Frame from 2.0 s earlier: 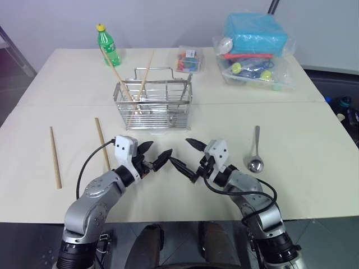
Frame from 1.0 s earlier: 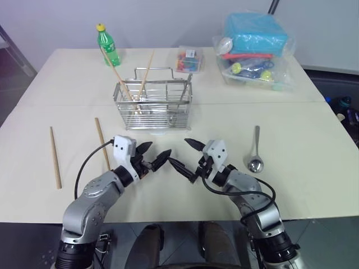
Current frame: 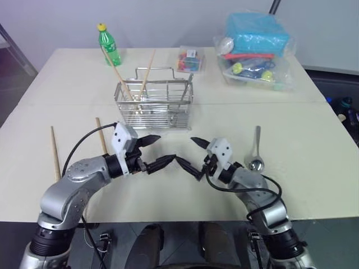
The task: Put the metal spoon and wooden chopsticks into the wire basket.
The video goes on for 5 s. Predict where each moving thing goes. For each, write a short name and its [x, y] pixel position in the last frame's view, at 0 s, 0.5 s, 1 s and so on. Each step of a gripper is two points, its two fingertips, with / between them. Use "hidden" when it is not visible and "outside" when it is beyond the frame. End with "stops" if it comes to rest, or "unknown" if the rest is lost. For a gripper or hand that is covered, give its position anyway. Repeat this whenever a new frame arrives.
metal spoon: [256, 151] hidden [256, 151] [256, 151] [256, 151] [256, 151] [255, 149] [252, 145] [251, 61] [194, 39] [165, 50]
left gripper: [161, 137]/[176, 155] [173, 140]/[182, 165] [183, 134]/[191, 161] [186, 129]/[197, 156] [192, 132]/[205, 159] [192, 131]/[206, 156] [188, 130]/[202, 154] [185, 128]/[198, 154] [170, 117]/[185, 139] [150, 112]/[171, 130] [141, 111]/[165, 126]
right gripper: [190, 138]/[176, 157] [227, 129]/[209, 146] [273, 135]/[250, 143] [280, 130]/[259, 146] [257, 141]/[243, 156] [252, 135]/[242, 150] [250, 134]/[245, 146] [249, 140]/[245, 144] [252, 61]/[248, 63] [195, 34]/[190, 34] [166, 49]/[162, 50]

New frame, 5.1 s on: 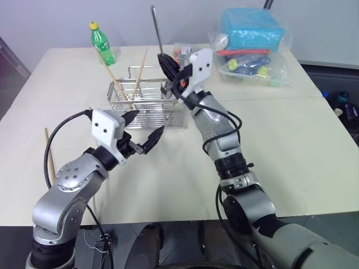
metal spoon: [162, 53] [165, 57] [167, 95] [169, 95] [172, 95] [173, 95] stops
left gripper: [140, 110]/[164, 126] [136, 110]/[162, 125] [133, 110]/[159, 124] [113, 113]/[140, 124] [74, 139]/[104, 141] [73, 136]/[107, 136] [72, 133]/[110, 130] [74, 139]/[108, 132] [77, 150]/[105, 138] [82, 152]/[104, 142] [91, 149]/[96, 148]
right gripper: [163, 54]/[158, 54] [166, 55]/[162, 56] [172, 43]/[154, 52] [189, 25]/[160, 43] [210, 78]/[188, 100] [207, 104]/[192, 129] [204, 130]/[195, 158] [203, 137]/[196, 163] stops

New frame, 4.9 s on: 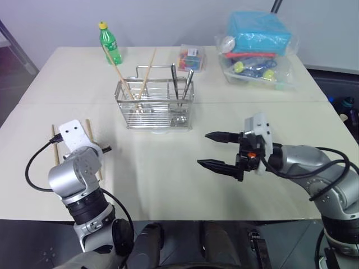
wooden chopstick: [94, 150] [85, 134] [55, 63] [66, 27] [96, 33] [118, 43] [125, 56] [132, 76] stops
left gripper: [91, 150]/[96, 149] [82, 133]/[86, 132] [51, 59]/[56, 58] [60, 10]/[65, 9] [92, 17]/[96, 17] [114, 30]/[118, 29] [121, 48]/[128, 48] [104, 37]/[125, 38] [36, 25]/[70, 23] [13, 117]/[48, 105] [24, 146]/[56, 134]
right gripper: [205, 136]/[197, 161] [205, 133]/[197, 159] [203, 127]/[194, 152] [197, 120]/[184, 144] [195, 116]/[178, 138] [196, 116]/[179, 137] [196, 117]/[180, 138] [196, 117]/[180, 138] [193, 121]/[180, 147] [186, 130]/[179, 161] [182, 129]/[175, 160]

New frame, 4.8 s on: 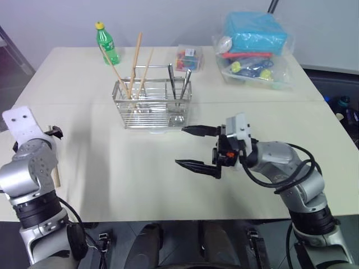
wooden chopstick: [54, 156] [54, 156] [53, 157] [53, 157] [46, 142] [54, 70] [85, 33] [111, 43] [118, 49] [121, 56] [128, 66]
left gripper: [20, 141]/[55, 128] [30, 154]/[57, 143] [37, 154]/[55, 147] [44, 154]/[53, 151] [40, 137]/[45, 135] [46, 54]/[51, 53] [74, 5]/[79, 4] [104, 17]/[108, 17] [113, 30]/[117, 29] [103, 41]/[112, 42] [86, 56]/[104, 60]
right gripper: [181, 129]/[175, 161] [184, 128]/[175, 159] [185, 128]/[176, 158] [186, 128]/[178, 158] [188, 129]/[180, 160] [192, 124]/[182, 153] [194, 118]/[181, 145] [197, 113]/[181, 138] [200, 106]/[182, 130] [204, 102]/[186, 124] [211, 98]/[193, 119]

